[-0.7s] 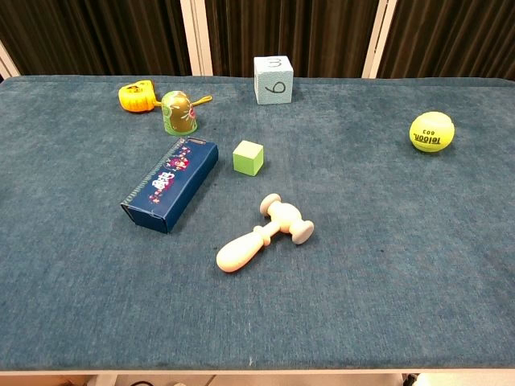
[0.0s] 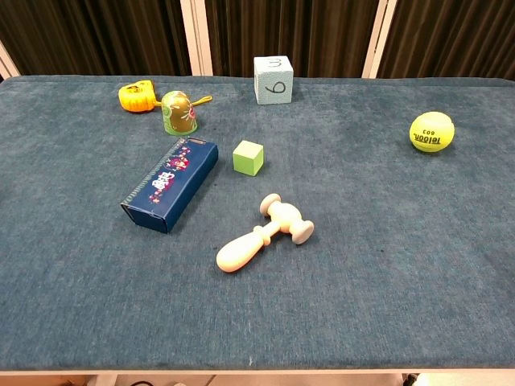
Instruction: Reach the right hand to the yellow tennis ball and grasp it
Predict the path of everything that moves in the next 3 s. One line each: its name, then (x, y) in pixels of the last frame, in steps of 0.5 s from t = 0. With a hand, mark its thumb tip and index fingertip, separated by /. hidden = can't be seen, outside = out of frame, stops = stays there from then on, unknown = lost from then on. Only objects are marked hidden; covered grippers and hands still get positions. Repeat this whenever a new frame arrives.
yellow tennis ball: (431, 132) (431, 132) (431, 132) (431, 132) (431, 132) (418, 106) (401, 68)
black robot hand: outside outside outside (482, 142)/(462, 76) (443, 150)/(425, 100) (412, 126)/(401, 89) (394, 88)/(385, 47)

